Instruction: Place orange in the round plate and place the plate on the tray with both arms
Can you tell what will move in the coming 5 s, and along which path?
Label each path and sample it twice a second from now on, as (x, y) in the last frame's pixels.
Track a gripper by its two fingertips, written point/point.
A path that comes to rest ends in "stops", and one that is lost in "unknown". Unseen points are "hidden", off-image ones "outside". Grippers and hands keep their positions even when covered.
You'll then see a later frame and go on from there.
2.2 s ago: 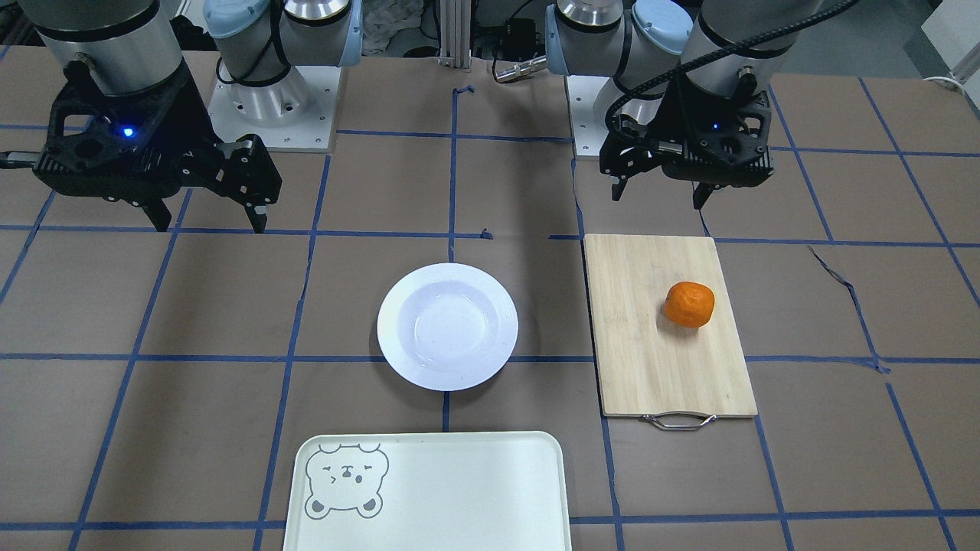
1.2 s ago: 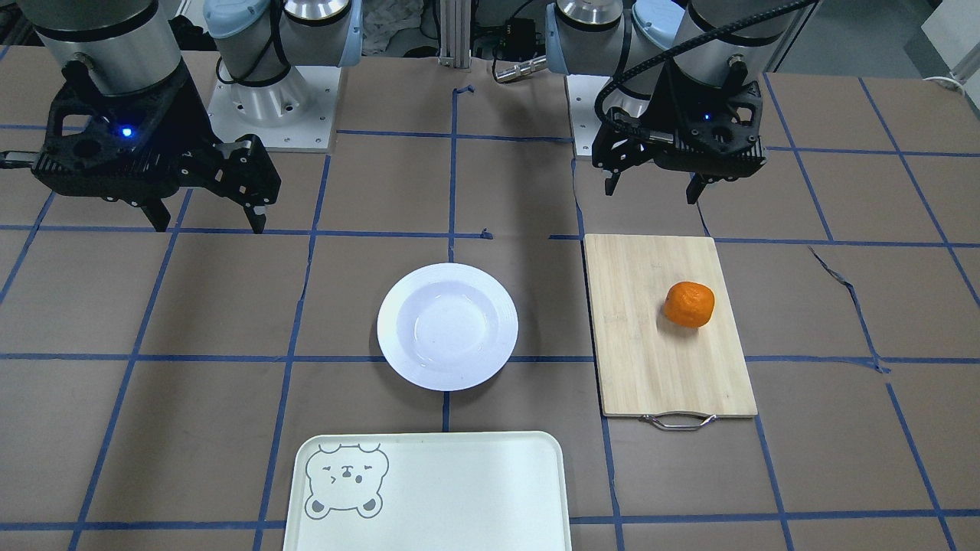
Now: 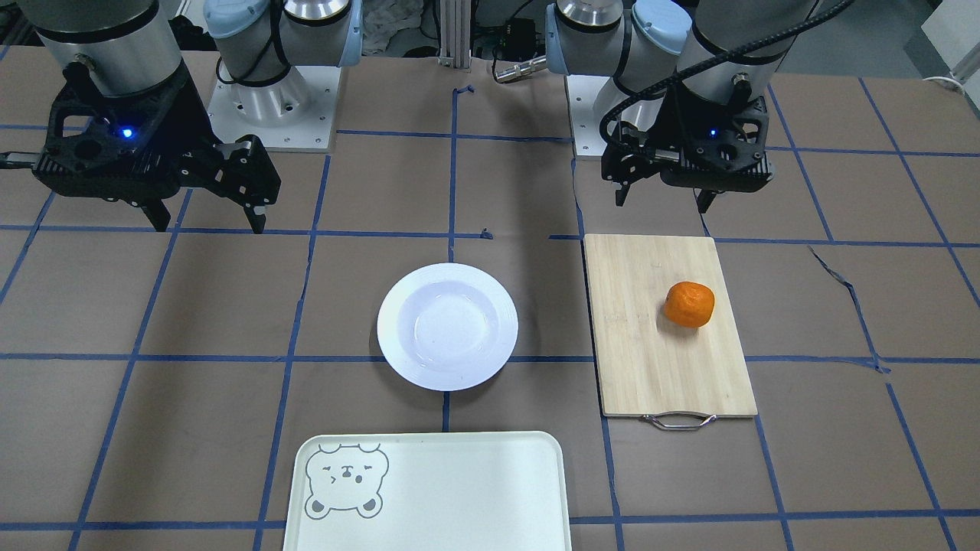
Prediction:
orange: (689, 305) (689, 305) (688, 306) (687, 308) (682, 312) (677, 316) (618, 310) (504, 292) (460, 296) (451, 306) (446, 312)
robot's left gripper: (699, 216)/(626, 209) (706, 263)/(641, 252) (716, 289)/(660, 276) (717, 310)/(664, 298) (713, 313)/(667, 303) (706, 319)/(665, 311) (632, 316)/(589, 318) (524, 287)/(482, 292) (477, 298)/(436, 302) (473, 314)/(431, 318) (490, 308)/(432, 312)
robot's right gripper: (256, 228)/(168, 225) (257, 227)/(169, 225) (257, 227)/(169, 225) (258, 227)/(170, 225) (258, 227)/(170, 225) (258, 227)/(170, 225) (258, 227)/(170, 225) (258, 227)/(170, 225) (257, 227)/(170, 225) (254, 231)/(166, 230) (257, 248)/(176, 248)

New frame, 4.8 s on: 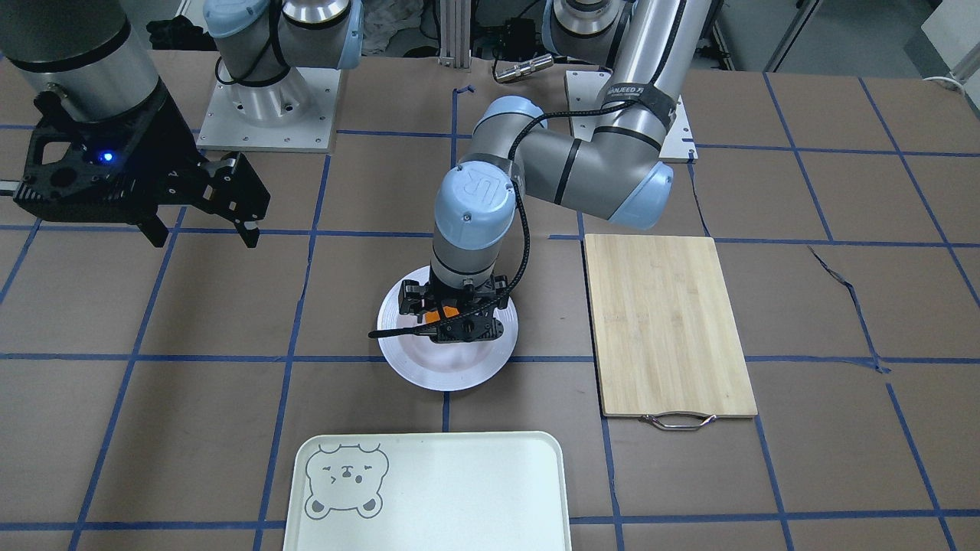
orange: (446, 312) (446, 312) (446, 311) (446, 311) (446, 311) (446, 311) (446, 311) (448, 311) (451, 316) (454, 338) (458, 359)
white round plate: (447, 326) (447, 326) (447, 326) (447, 326) (447, 326) (447, 326) (448, 326) (450, 326) (450, 330) (443, 342) (437, 355)
robot's left gripper: (481, 313)/(425, 317) (507, 277)/(443, 278) (537, 213)/(467, 205) (609, 196)/(537, 190) (670, 197)/(597, 194) stops
robot's right gripper: (251, 240)/(166, 240) (295, 278)/(226, 281) (363, 312)/(312, 318) (407, 321)/(360, 328) (412, 320)/(366, 327) (421, 318)/(378, 323) (418, 320)/(384, 323) (411, 323)/(391, 325) (407, 324)/(396, 325) (404, 327)/(399, 327) (398, 344)/(394, 344)

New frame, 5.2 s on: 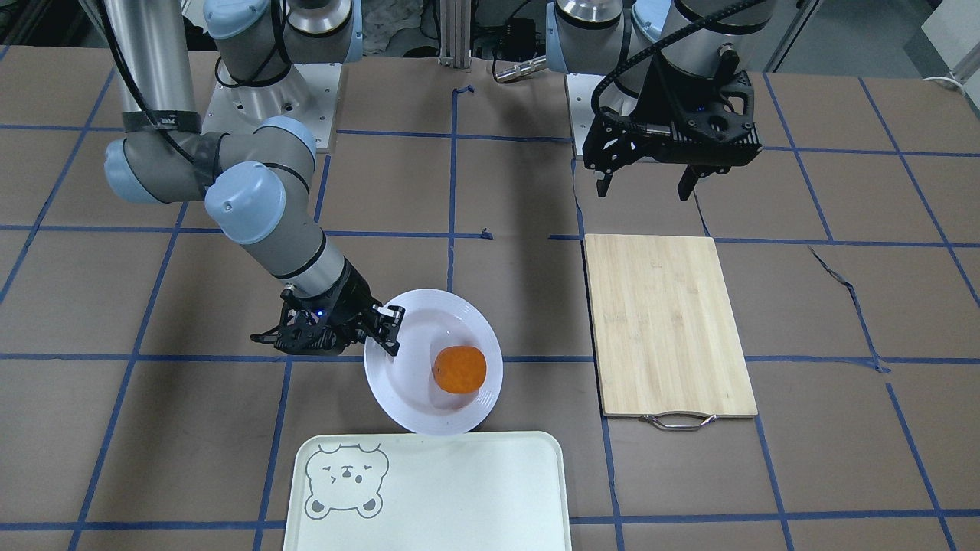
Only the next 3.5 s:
orange: (459, 369) (459, 392) (454, 476) (452, 523) (454, 527) (455, 531) (454, 525) (452, 519)
white round plate: (433, 361) (429, 386) (423, 463) (421, 506) (424, 511) stops
robot's right gripper: (393, 353)/(390, 353) (388, 371)/(385, 371) (369, 462)/(367, 461) (377, 506)/(374, 505) (378, 510)/(375, 509) (362, 516)/(339, 511) (289, 493)/(224, 487) (259, 356)/(180, 351)

